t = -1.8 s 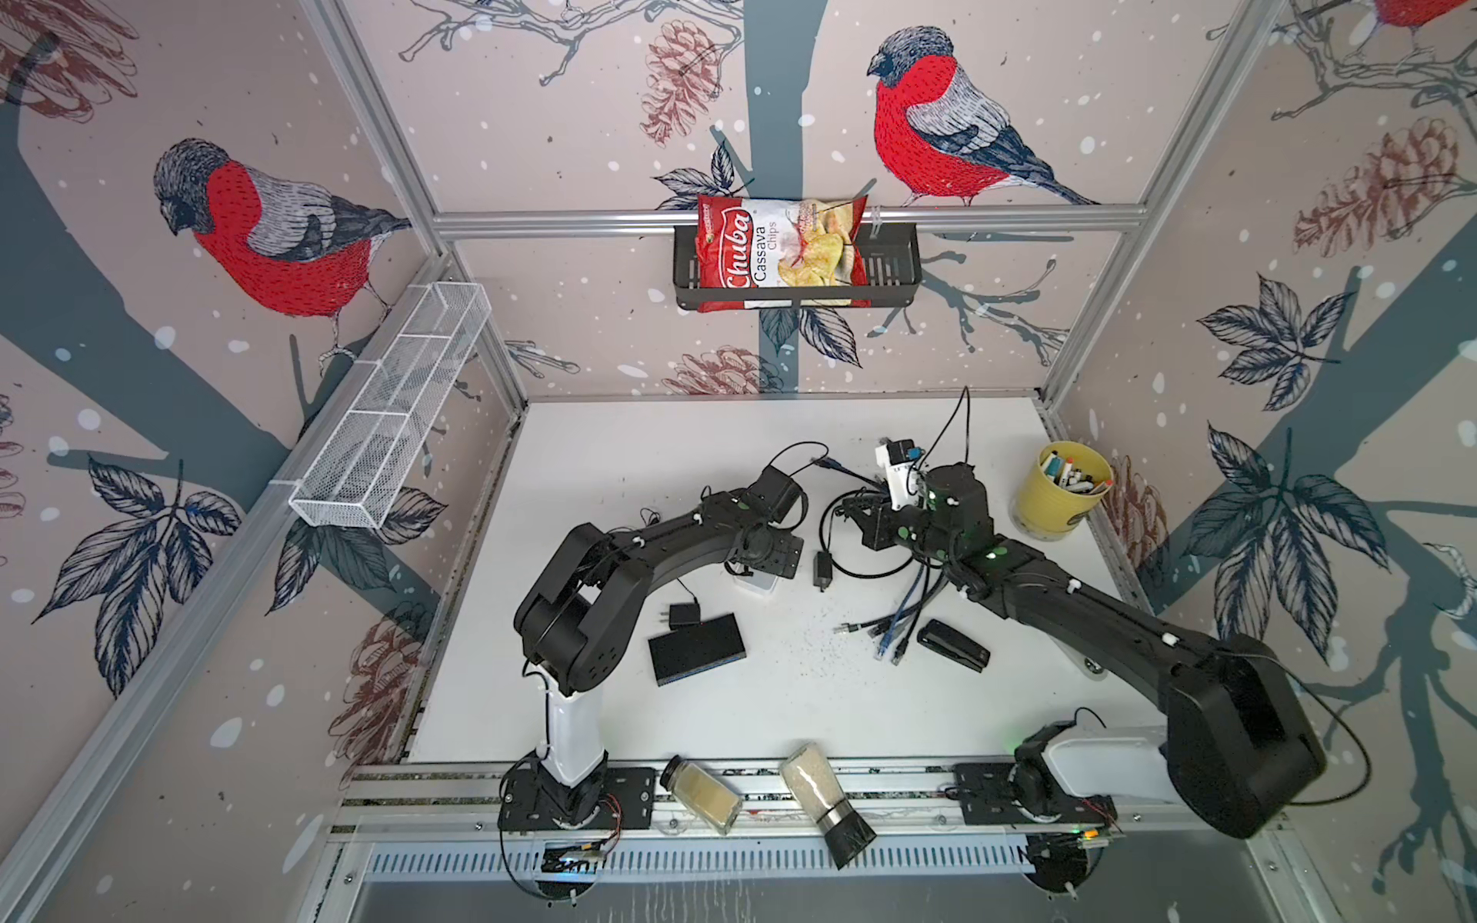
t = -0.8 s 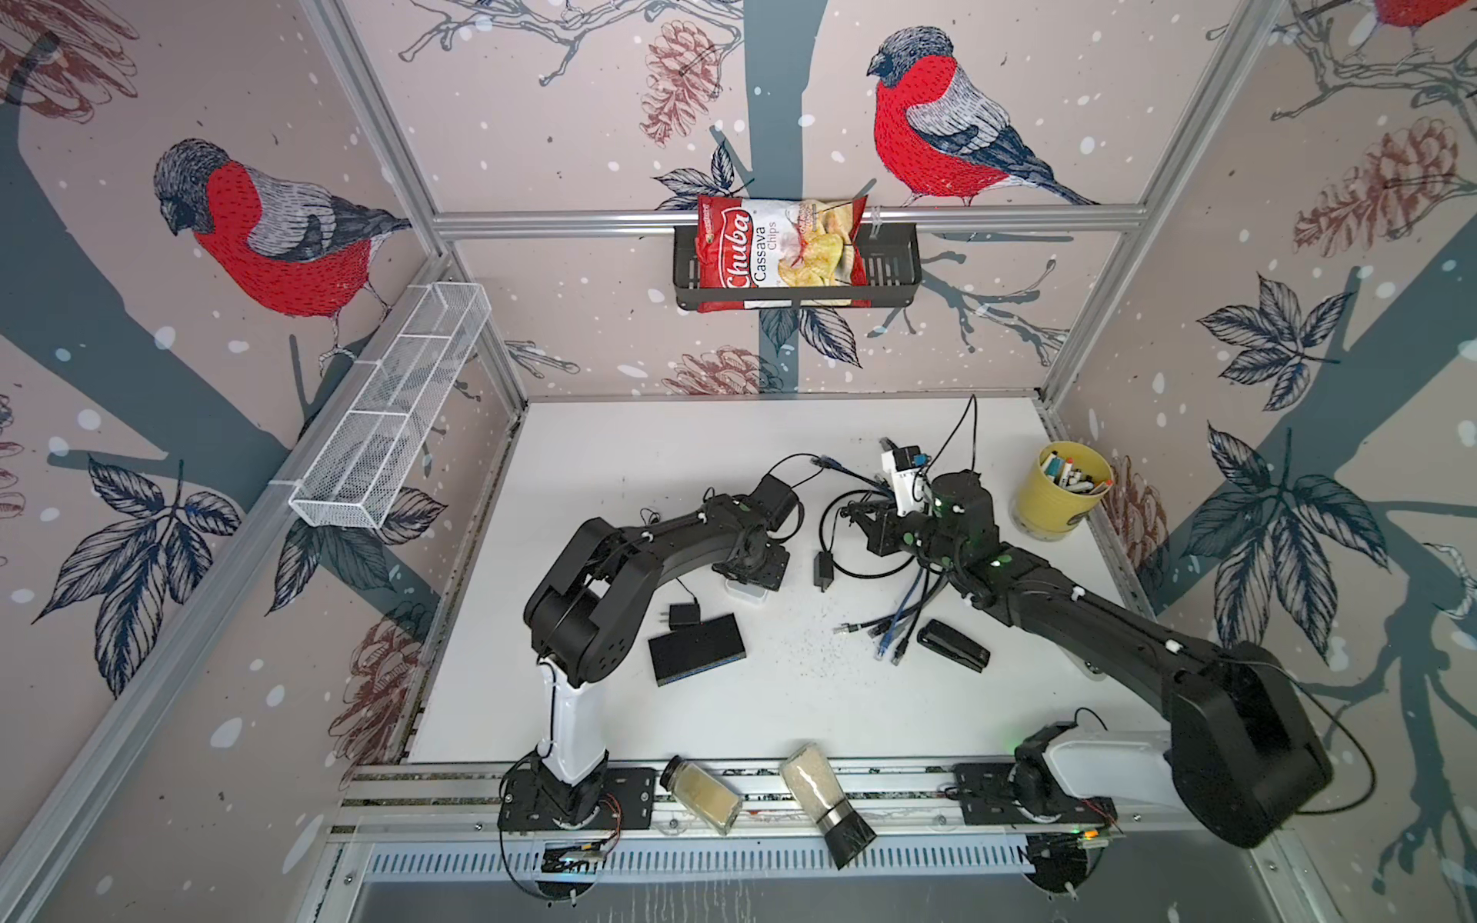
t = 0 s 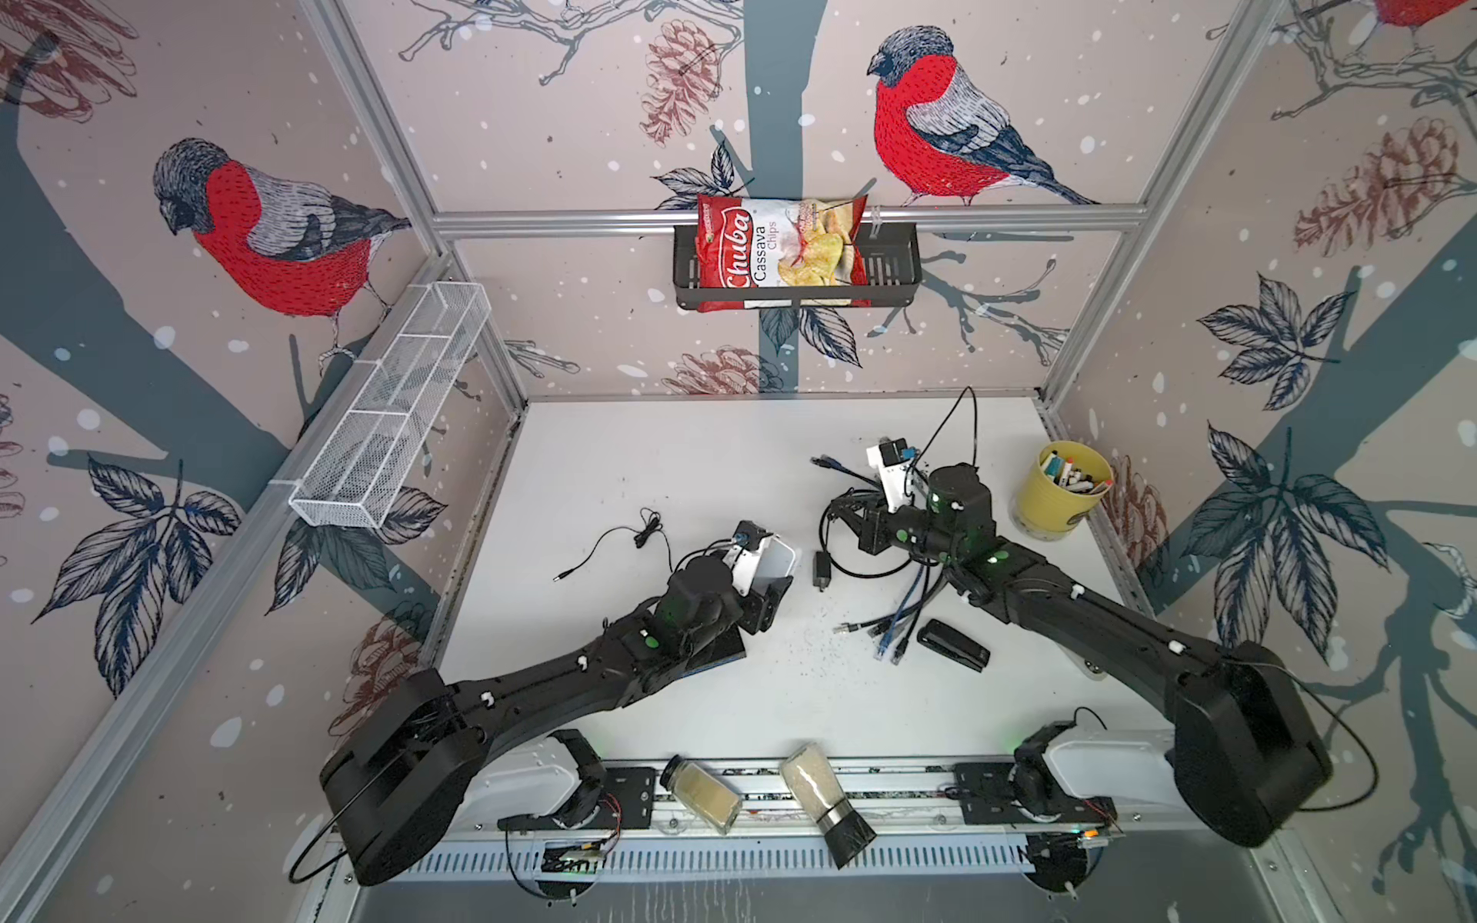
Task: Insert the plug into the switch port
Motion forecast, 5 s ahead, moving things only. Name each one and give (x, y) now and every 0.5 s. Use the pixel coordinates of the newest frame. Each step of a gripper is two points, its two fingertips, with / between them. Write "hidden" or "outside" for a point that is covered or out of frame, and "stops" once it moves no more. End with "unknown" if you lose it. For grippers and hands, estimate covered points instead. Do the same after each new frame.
small white network switch: (773, 561) (780, 570) (787, 575) (787, 575) (783, 575) (775, 571) (771, 563) (774, 549) (777, 501) (786, 485) (769, 528)
black power adapter: (822, 568) (819, 568) (808, 600) (812, 600) (807, 603) (795, 601) (789, 593) (784, 584) (792, 544) (768, 461) (757, 467)
robot's left gripper: (754, 555)/(790, 579) (761, 561)/(792, 596) (772, 558)/(801, 597) (773, 556)/(802, 595) (770, 559)/(800, 598) (764, 555)/(796, 592) (757, 550)/(790, 585) (759, 530)/(795, 560) (754, 498)/(792, 516) (761, 482)/(799, 494) (751, 549)/(788, 557)
robot's right gripper: (833, 504)/(835, 503) (813, 514)/(815, 513) (806, 541)/(807, 539) (798, 548)/(799, 546) (791, 546)/(792, 544) (783, 546)/(784, 543) (773, 542)/(774, 540) (775, 517)/(778, 513) (817, 501)/(830, 490) (843, 503)/(860, 492) (844, 508)/(861, 500)

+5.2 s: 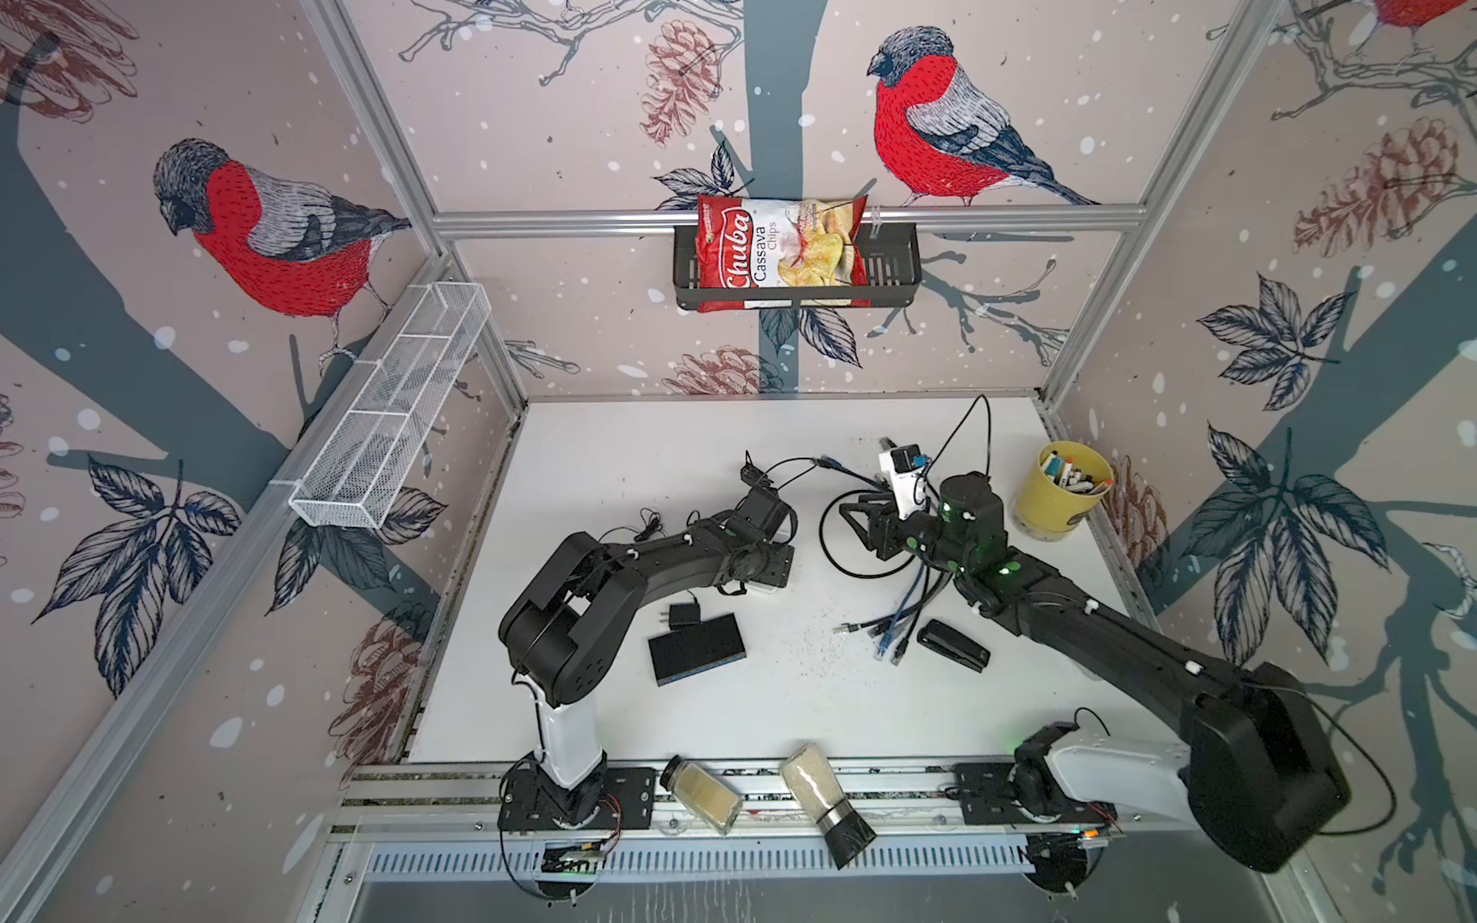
robot's left gripper: (748, 556)/(784, 565) (743, 549)/(779, 559) (739, 548)/(777, 559) (724, 538)/(774, 553) (712, 520)/(766, 531) (709, 541)/(762, 552) stops
robot's right gripper: (842, 507)/(860, 499) (843, 511)/(861, 504) (854, 494)/(874, 488) (868, 504)/(889, 499) (874, 493)/(895, 483) (894, 556)/(906, 534) (911, 599)/(913, 575) (906, 609)/(907, 586) (897, 601)/(897, 593) (892, 586)/(892, 579) (894, 600)/(894, 580)

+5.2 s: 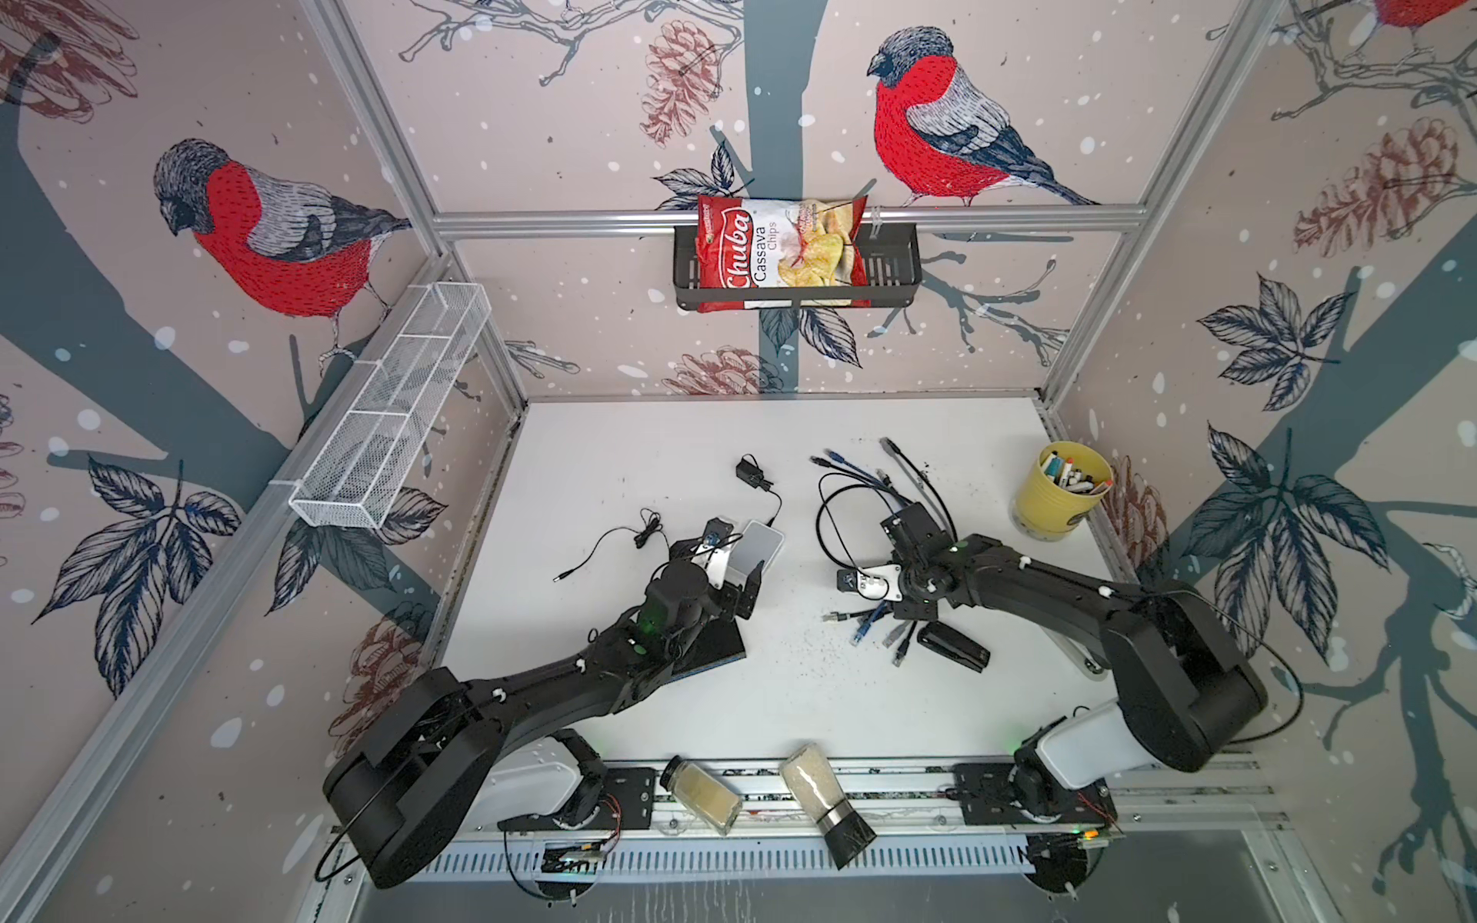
robot's left gripper: (708, 538)/(760, 562) (709, 539)/(759, 563) (719, 537)/(764, 571) (773, 534)/(801, 579) (794, 553)/(807, 584) (802, 554)/(810, 574) (807, 569)/(809, 574) stops
robot's right gripper: (895, 601)/(894, 583) (890, 592)/(890, 587) (878, 569)/(878, 567) (872, 566)/(872, 564) (871, 565)/(871, 563) (870, 567)/(870, 565) (869, 568)/(870, 566) (852, 578)/(853, 566) (837, 580)/(838, 566) (827, 583)/(828, 569) (823, 582)/(823, 571)

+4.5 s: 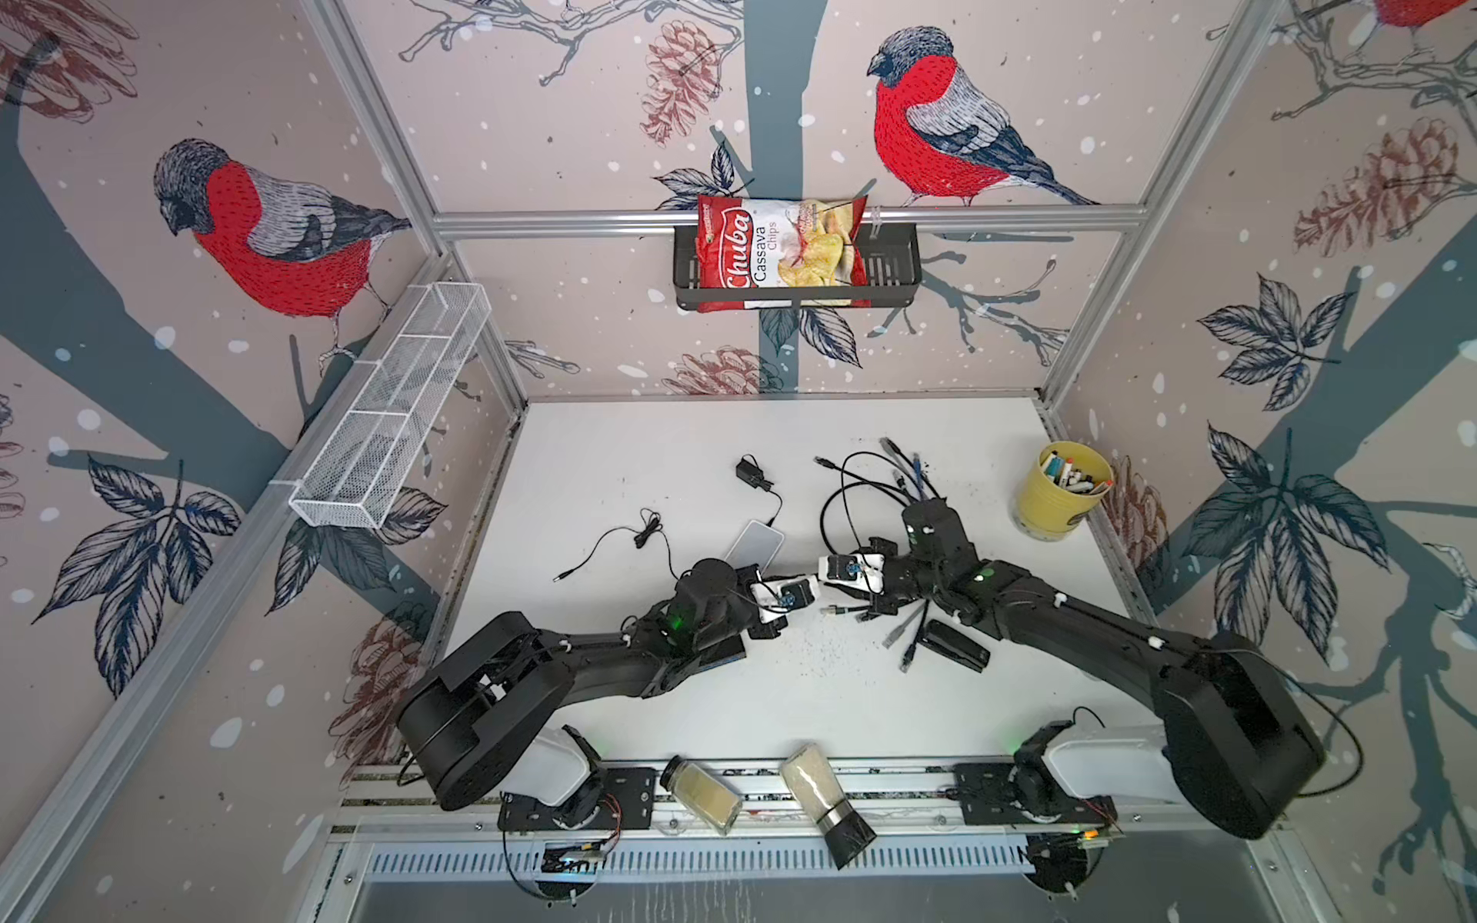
robot's left gripper: (804, 577)/(806, 584) (804, 577)/(806, 584) (795, 551)/(812, 588) (750, 471)/(800, 505) (724, 505)/(771, 516) (731, 521)/(775, 526) (736, 530)/(775, 535) stops
robot's right gripper: (827, 583)/(828, 569) (823, 582)/(823, 571) (821, 580)/(821, 576) (815, 561)/(816, 557) (804, 568)/(806, 565) (805, 566)/(807, 563) stops

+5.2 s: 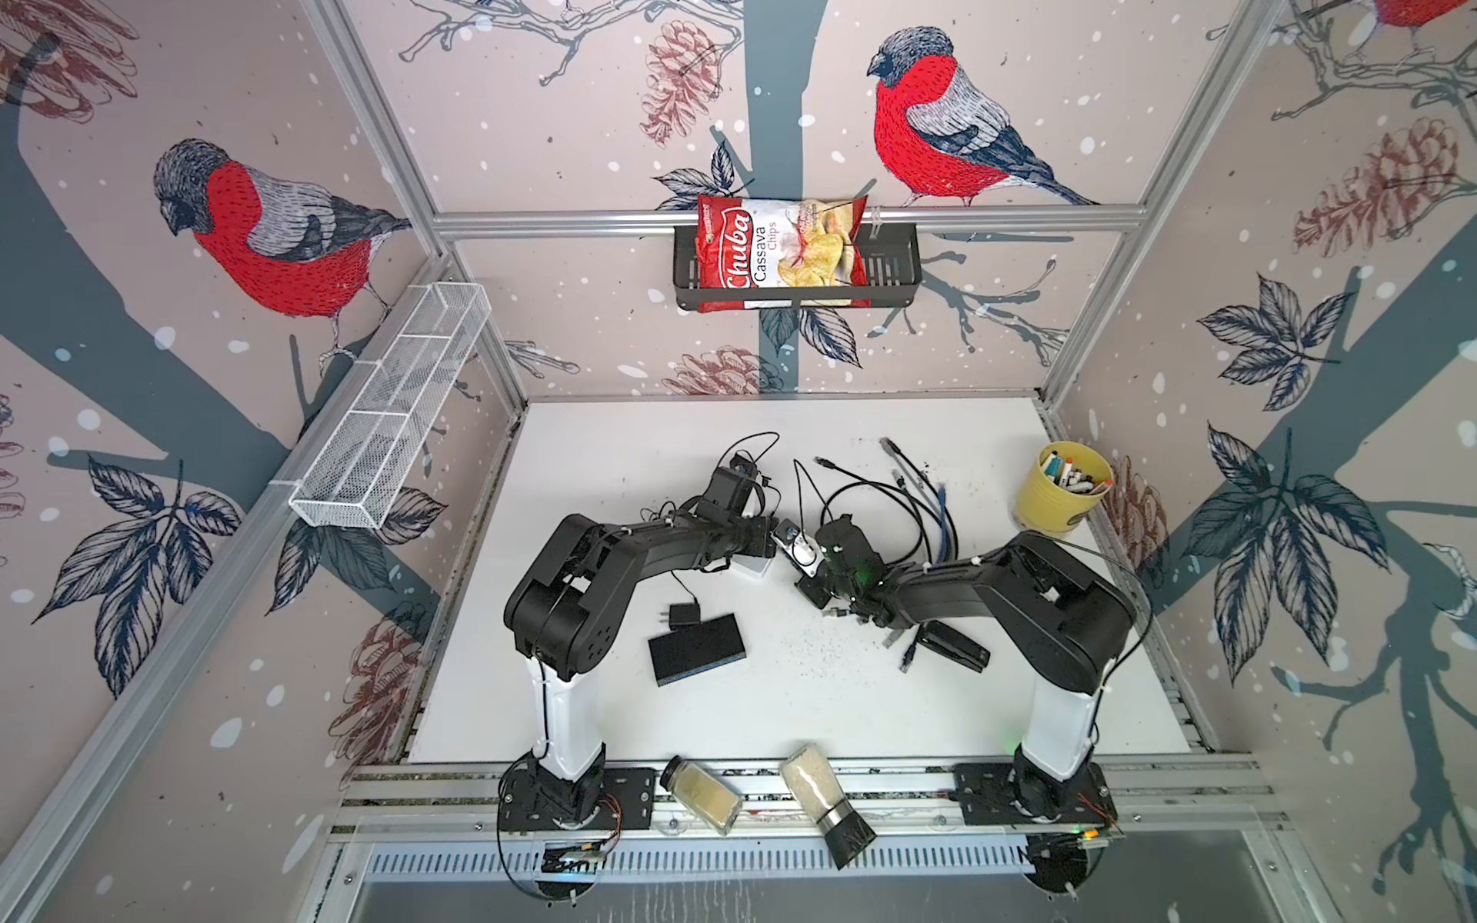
small white network switch: (752, 554) (752, 554) (752, 554) (757, 549) (757, 549) (757, 549) (757, 548) (757, 541) (755, 531) stops
robot's left gripper: (747, 533)/(782, 537) (752, 533)/(783, 539) (752, 532)/(780, 540) (760, 533)/(788, 542) (765, 535)/(792, 547) (768, 530)/(792, 545) (766, 527)/(805, 545) (753, 537)/(792, 554) (740, 526)/(782, 545) (730, 533)/(771, 561) (738, 540)/(775, 569)

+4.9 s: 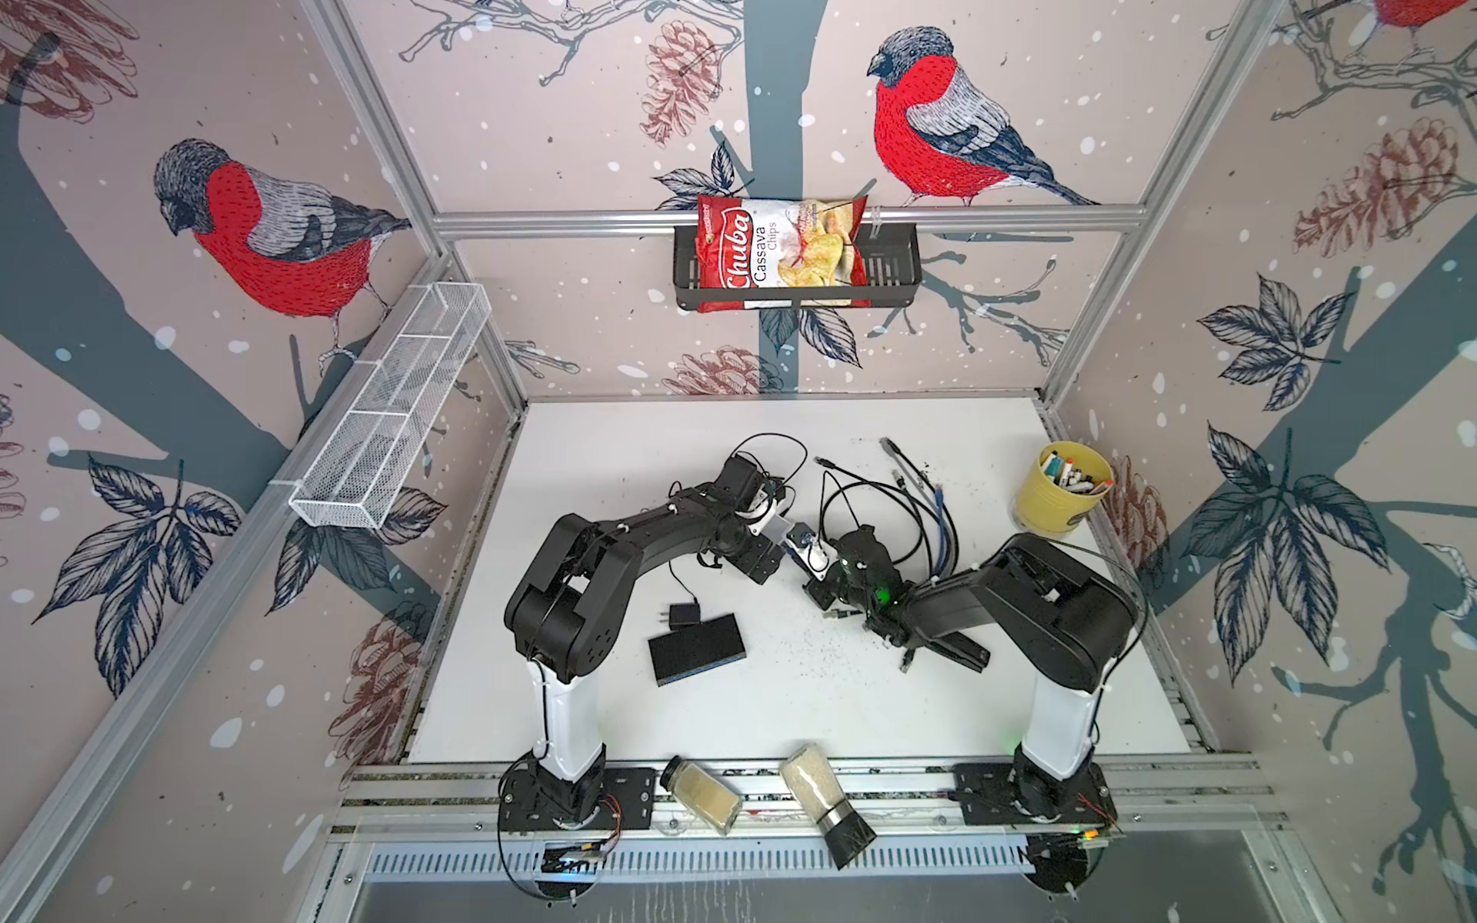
robot's left gripper: (737, 539)/(775, 568) (739, 547)/(768, 569) (740, 541)/(767, 565) (743, 539)/(771, 565) (742, 537)/(772, 561) (733, 540)/(764, 555) (723, 530)/(766, 544) (725, 518)/(772, 533) (747, 540)/(792, 572) (775, 563)/(814, 605) (772, 547)/(819, 580)
robot's right gripper: (795, 558)/(797, 555) (794, 556)/(796, 553) (792, 558)/(794, 556) (793, 556)/(795, 553) (794, 551)/(796, 548) (807, 513)/(814, 508) (826, 500)/(834, 495) (842, 495)/(850, 491) (861, 493)/(868, 489) (905, 488)/(911, 486) (932, 530)/(934, 530)

